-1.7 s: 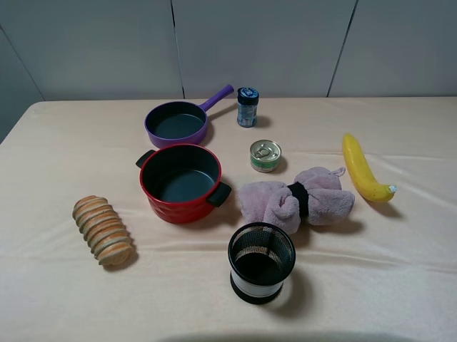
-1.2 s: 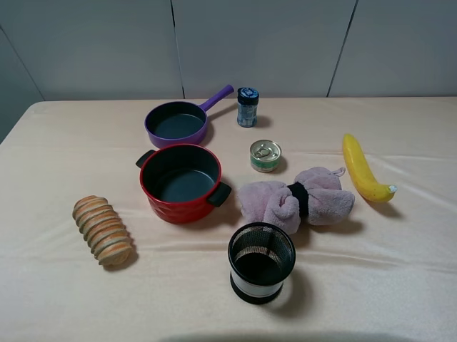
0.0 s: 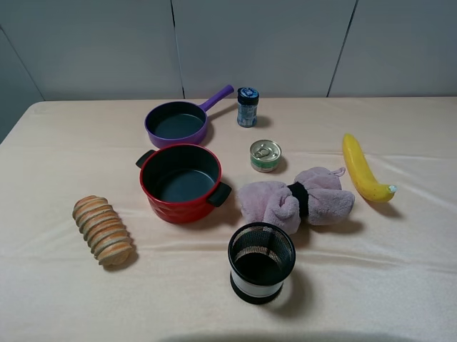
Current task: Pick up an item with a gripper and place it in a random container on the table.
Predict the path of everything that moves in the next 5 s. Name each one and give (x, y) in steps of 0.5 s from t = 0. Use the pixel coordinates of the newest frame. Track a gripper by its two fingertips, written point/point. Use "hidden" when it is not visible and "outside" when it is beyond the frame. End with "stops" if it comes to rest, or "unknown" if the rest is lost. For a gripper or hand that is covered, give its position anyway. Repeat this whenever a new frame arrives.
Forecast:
black robot gripper: outside outside outside outside outside outside (446, 94)/(456, 90) (415, 104)/(456, 99) (392, 123)/(451, 118) (375, 143)/(427, 139) (361, 164)/(408, 161)

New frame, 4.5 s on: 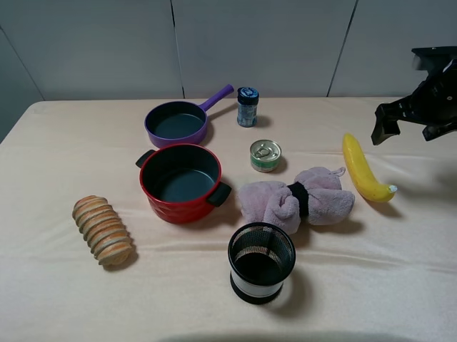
yellow banana: (363, 172) (363, 172) (363, 172) (364, 172) (366, 173) (368, 171) (369, 161) (370, 151) (371, 143) (377, 137) (382, 123)
black robot gripper: (374, 144)/(426, 140) (361, 164)/(408, 161) (345, 173)/(389, 170) (342, 180)/(383, 176) (350, 181)/(378, 176) (355, 180)/(375, 173) (356, 170)/(376, 163) (356, 160)/(377, 153) (357, 152)/(379, 144) (362, 147)/(385, 138) (365, 133)/(390, 123)

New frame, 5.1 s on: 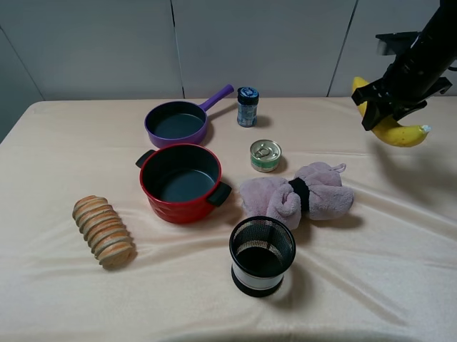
yellow banana: (383, 119) (345, 99) (291, 66) (248, 43) (196, 47) (141, 80) (148, 123) (155, 153) (159, 160) (159, 161) (164, 167)
black robot gripper: (366, 129)/(391, 120) (330, 112)/(355, 100) (279, 81)/(301, 68) (234, 55)/(255, 46) (181, 57)/(201, 48) (132, 102)/(150, 93) (139, 144)/(156, 135) (145, 174)/(163, 163) (147, 183)/(169, 168) (145, 186)/(173, 165) (146, 175)/(161, 161)

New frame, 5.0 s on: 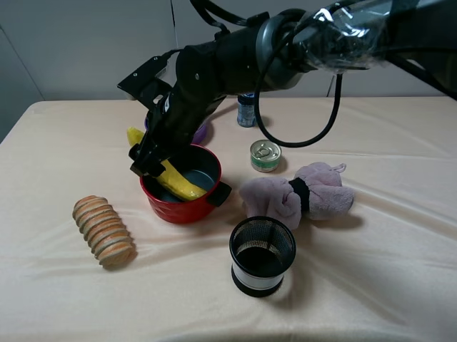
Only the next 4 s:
black robot gripper: (146, 175)/(161, 161) (150, 155)/(138, 138) (206, 163)/(189, 147) (288, 193)/(258, 174) (370, 221)/(333, 196) (410, 216)/(388, 191) (451, 212)/(444, 186) outside outside

